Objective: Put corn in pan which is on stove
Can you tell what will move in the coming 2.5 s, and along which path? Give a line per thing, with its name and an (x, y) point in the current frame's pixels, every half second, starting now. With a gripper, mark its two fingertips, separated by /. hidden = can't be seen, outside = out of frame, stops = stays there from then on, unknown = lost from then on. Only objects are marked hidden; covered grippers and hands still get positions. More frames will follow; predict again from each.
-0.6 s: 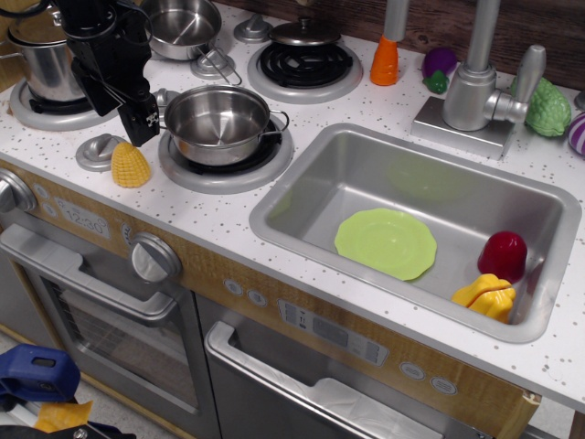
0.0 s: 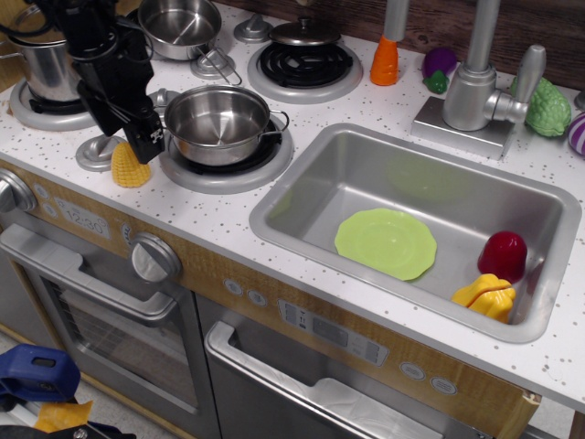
yellow toy corn: (131, 166) (131, 166) (131, 165) (131, 166) (124, 155) (129, 115)
black robot gripper: (147, 161)/(111, 134) (143, 177)/(108, 153) (136, 185)/(106, 166) (132, 186)/(109, 170) (127, 174)/(105, 157) (133, 134)/(111, 113)

